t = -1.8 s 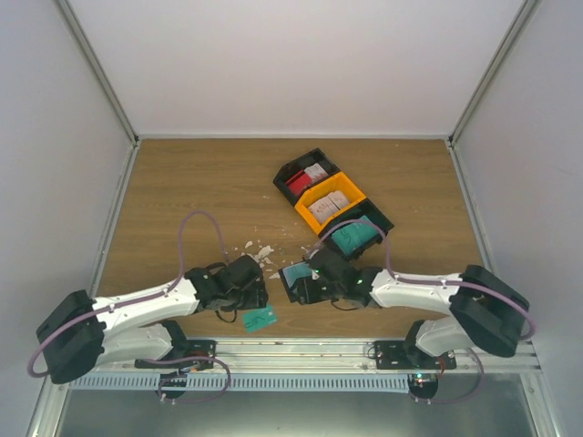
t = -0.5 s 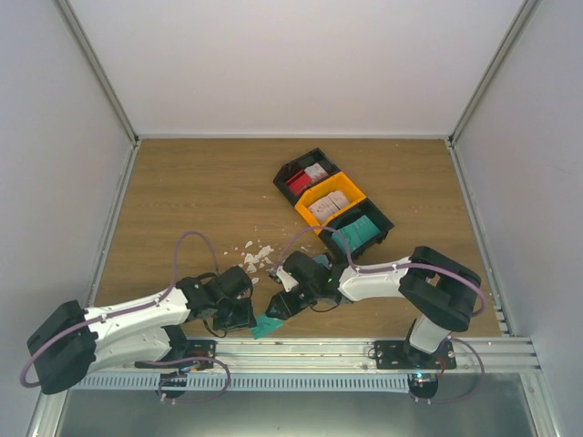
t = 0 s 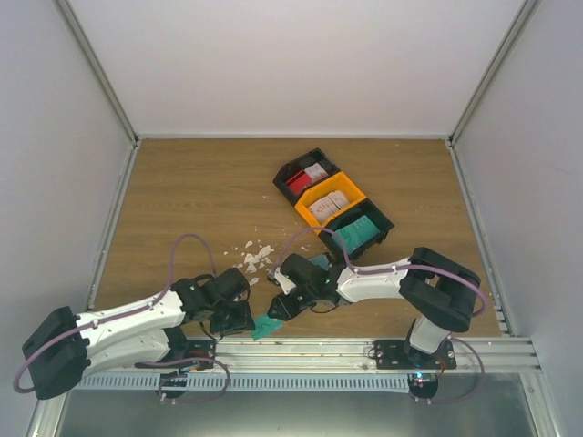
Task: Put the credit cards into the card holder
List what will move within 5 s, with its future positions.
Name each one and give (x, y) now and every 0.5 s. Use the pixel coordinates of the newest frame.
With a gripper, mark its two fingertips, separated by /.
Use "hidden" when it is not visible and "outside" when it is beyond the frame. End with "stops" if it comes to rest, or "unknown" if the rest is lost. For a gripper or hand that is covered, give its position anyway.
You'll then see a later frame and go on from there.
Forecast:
robot's left gripper: (243, 330)/(254, 327) (245, 335)/(256, 332) (249, 339)/(259, 335) (250, 341)/(259, 338) (248, 341)/(258, 337) (254, 341)/(264, 338) (253, 340)/(262, 337) (249, 333)/(258, 330) (247, 332)/(258, 327) (243, 339)/(257, 333) (247, 341)/(261, 336)

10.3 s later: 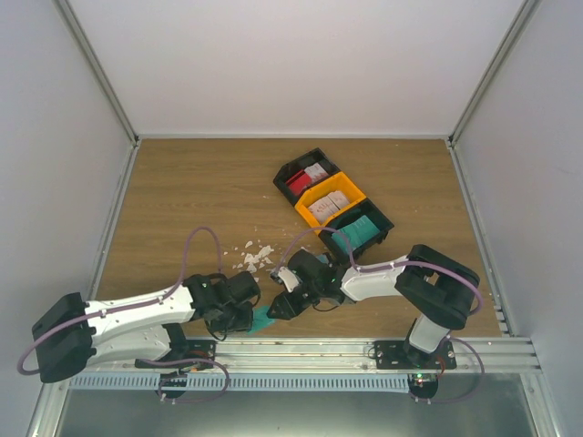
robot's left gripper: (241, 329)/(250, 327) (244, 331)/(249, 331) (253, 334)/(258, 334) (244, 313)/(259, 313) (257, 317)/(263, 317) (254, 317)/(266, 318) (249, 310)/(261, 311) (257, 321)/(267, 322) (263, 325)/(270, 326) (267, 339)/(269, 339) (266, 344)/(269, 344)
robot's right gripper: (268, 315)/(275, 310) (267, 315)/(273, 311) (274, 321)/(280, 316) (271, 307)/(278, 302) (281, 314)/(290, 308) (278, 308)/(288, 302) (278, 306)/(287, 300) (278, 304)/(288, 298) (282, 303)/(291, 298) (281, 303)/(289, 299) (280, 307)/(288, 303)

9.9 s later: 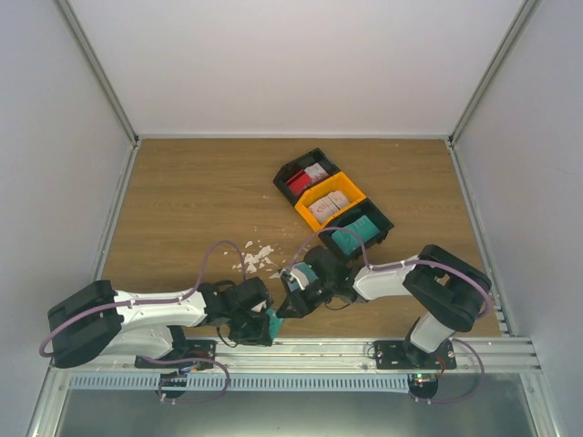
teal credit card: (270, 324) (275, 306) (283, 286) (284, 285) (276, 283) (266, 277) (255, 272) stops
robot's left gripper: (267, 344)/(270, 344) (265, 330)/(280, 330) (265, 278)/(289, 281) (273, 274)/(282, 277) (281, 286)/(282, 286) (259, 271)/(260, 271) (251, 269)/(251, 269) stops
robot's right gripper: (278, 315)/(282, 312) (280, 304)/(280, 304) (298, 275)/(298, 274) (298, 279)/(298, 279) (298, 279)/(299, 277) (294, 263)/(312, 255) (291, 277)/(309, 265) (288, 282)/(306, 270) (299, 277)/(313, 268) (311, 274)/(325, 265) (329, 270)/(350, 261)

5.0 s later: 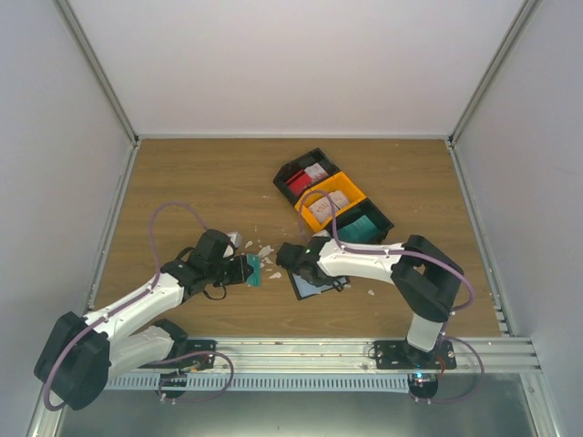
teal credit card: (253, 270) (262, 268) (272, 266) (281, 272) (290, 278) (290, 277) (290, 274) (291, 277) (293, 279) (295, 281) (302, 280)
black card holder with clear sleeves: (316, 276) (316, 276) (315, 276) (307, 279) (300, 282) stops
robot's left gripper: (251, 270)/(251, 270) (258, 270)/(258, 269) (269, 266)/(269, 266) (282, 271)/(282, 271) (289, 279)/(289, 279) (291, 278)/(291, 278) (289, 274)/(289, 274) (289, 278)/(289, 277) (294, 278)/(294, 278) (296, 282)/(296, 282) (299, 281)/(299, 281)
robot's right gripper: (329, 270)/(349, 261) (332, 272)/(352, 268) (330, 268)/(346, 268) (319, 281)/(333, 281) (319, 285)/(330, 284) (319, 285)/(329, 285) stops

